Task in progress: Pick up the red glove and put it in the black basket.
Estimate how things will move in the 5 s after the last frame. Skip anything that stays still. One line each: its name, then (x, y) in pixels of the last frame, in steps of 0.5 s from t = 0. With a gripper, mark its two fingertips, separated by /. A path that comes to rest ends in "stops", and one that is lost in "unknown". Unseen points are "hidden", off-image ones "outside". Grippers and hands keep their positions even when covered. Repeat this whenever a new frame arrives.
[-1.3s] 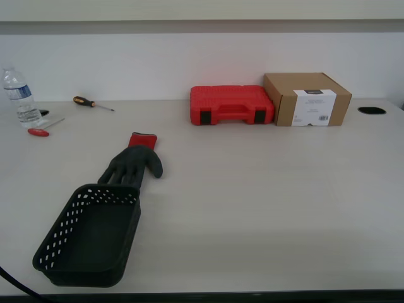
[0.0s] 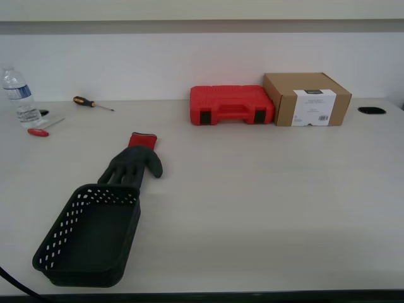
black glove with red cuff: (132, 162) (132, 162) (132, 162) (132, 162) (132, 162) (132, 159) (133, 148) (133, 137) (103, 135) (82, 166) (93, 191)
robot's left gripper: outside (90, 49)/(90, 49) (113, 117)/(113, 117) (114, 149)/(120, 148) (106, 143)/(125, 139) (116, 176)/(132, 174) (123, 190)/(125, 190) (128, 146)/(129, 146) (109, 118)/(110, 117) (73, 181)/(74, 180) (89, 196)/(90, 195)

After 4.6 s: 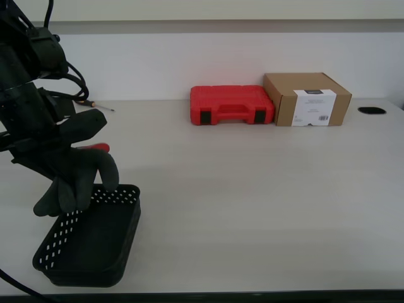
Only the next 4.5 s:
black glove with red cuff: (80, 177) (97, 194) (100, 205) (101, 218) stops
black plastic basket: (90, 236) (90, 236) (89, 246) stops
robot's left gripper: (74, 184)/(75, 184) (92, 200)/(93, 200) (93, 216)/(94, 216) (71, 221)/(98, 215) (97, 124)/(109, 120) (95, 40)/(127, 29) (109, 35)/(113, 34) (110, 34)/(113, 33) (101, 37)/(123, 29) (96, 38)/(129, 27)

